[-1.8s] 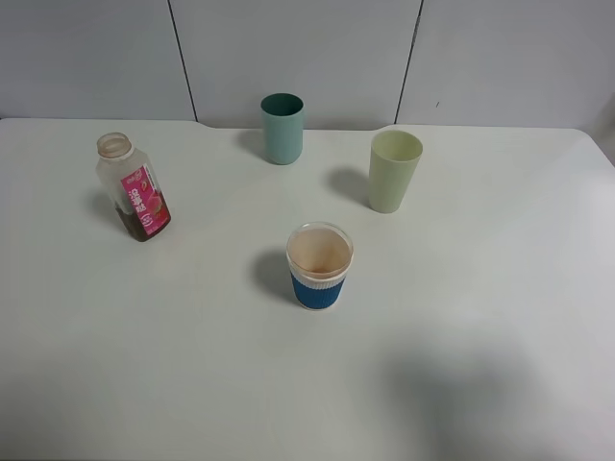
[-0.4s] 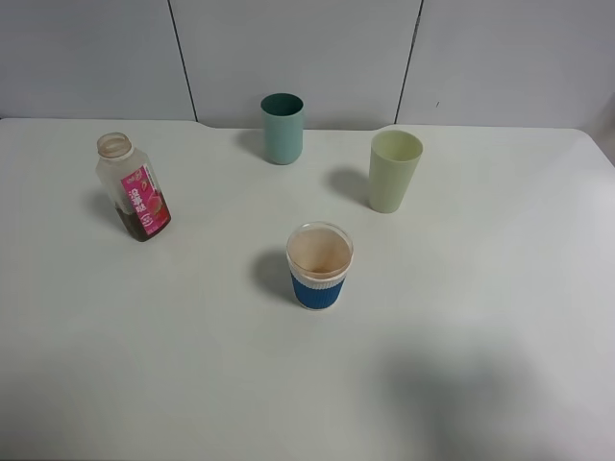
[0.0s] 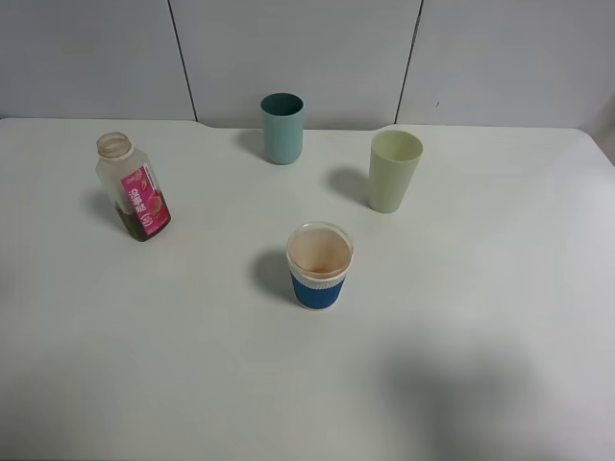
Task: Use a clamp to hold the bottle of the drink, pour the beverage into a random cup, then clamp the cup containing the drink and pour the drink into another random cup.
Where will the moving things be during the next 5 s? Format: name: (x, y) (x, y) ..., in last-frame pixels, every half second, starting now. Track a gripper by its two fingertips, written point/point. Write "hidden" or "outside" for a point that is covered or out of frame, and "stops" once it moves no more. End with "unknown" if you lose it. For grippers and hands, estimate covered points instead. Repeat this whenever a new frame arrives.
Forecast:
plastic bottle with pink label: (135, 189) (135, 189) (135, 189) (135, 189) (136, 188) (138, 186) (138, 186) (139, 186) (146, 188) (132, 172) (72, 146)
black robot gripper: outside (50, 236)/(15, 202) (76, 231)/(41, 205) (118, 232)/(79, 206) (164, 232)/(121, 200) (179, 223)/(134, 193) (182, 220)/(136, 190) (185, 217)/(137, 187) (168, 204)/(138, 189) (155, 188)/(123, 174) (100, 158)/(65, 150)

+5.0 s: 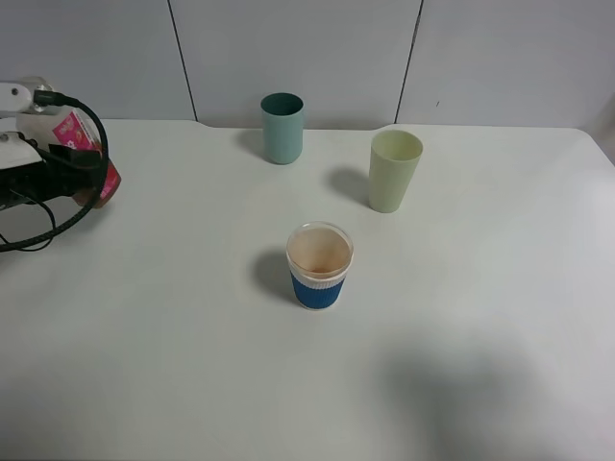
plastic bottle with pink label: (72, 146) (39, 161) (53, 169) (99, 173) (138, 178) (189, 198) (224, 209) (238, 210) (252, 201) (263, 192) (268, 188)
black robot gripper: (100, 158)/(65, 150) (75, 170)/(33, 159) (89, 182)/(41, 169) (128, 194)/(76, 179) (164, 198)/(116, 175) (209, 221)/(164, 181) (236, 237)/(201, 186) (241, 239)/(218, 186) (249, 229)/(234, 176) (254, 220)/(249, 166) (253, 215)/(258, 164)

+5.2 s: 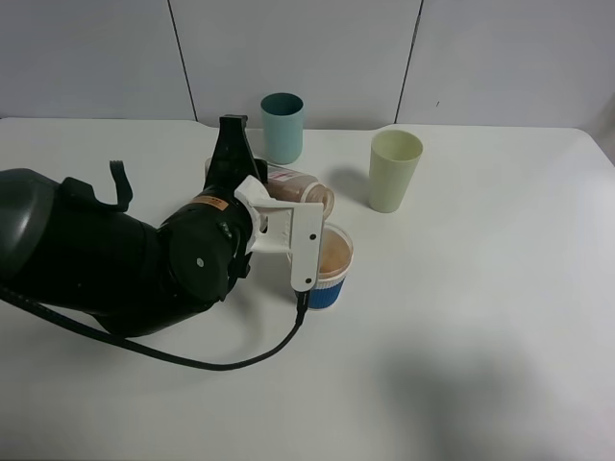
plastic bottle with pink label: (269, 186) (270, 184) (268, 182) (265, 179) (263, 177) (262, 176) (261, 173) (262, 168) (256, 158) stops
black robot gripper: (253, 213)/(261, 163) (252, 211)/(265, 163) (250, 209)/(265, 162) (247, 205)/(266, 159) (245, 203)/(265, 158) (244, 202)/(265, 155) (242, 198)/(266, 153) (242, 192)/(267, 148) (236, 182)/(261, 139) stops

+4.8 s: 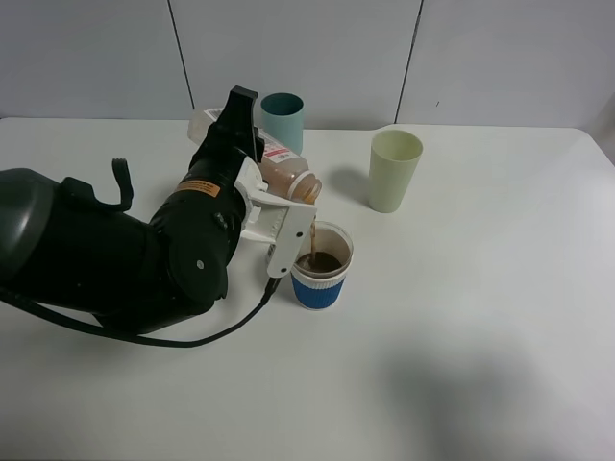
plastic bottle with pink label: (255, 157) (264, 151) (272, 145) (272, 142) (276, 144) (285, 156) (282, 146) (233, 111) (164, 105) (123, 143) (130, 178)
black robot gripper: (235, 181)/(261, 139) (243, 177)/(272, 136) (248, 172)/(280, 133) (247, 168)/(283, 133) (251, 169)/(288, 135) (261, 181)/(288, 137) (275, 175)/(268, 125) (251, 139)/(212, 108) (190, 127)/(150, 113) (148, 160)/(113, 148) (155, 194)/(123, 180)

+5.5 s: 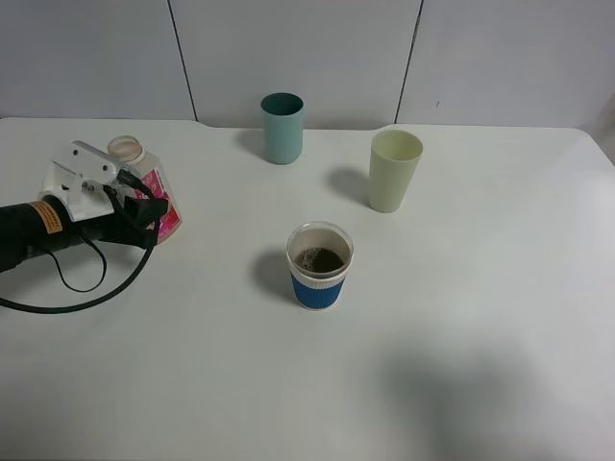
black robot gripper: (168, 206)/(137, 191) (168, 205)/(137, 192) (170, 209)/(139, 194) (174, 209)/(142, 195) (181, 221)/(141, 197) (175, 224)/(128, 195) (160, 215)/(108, 193) (132, 182)/(80, 180) (91, 134)/(44, 136) (45, 97)/(2, 98) outside

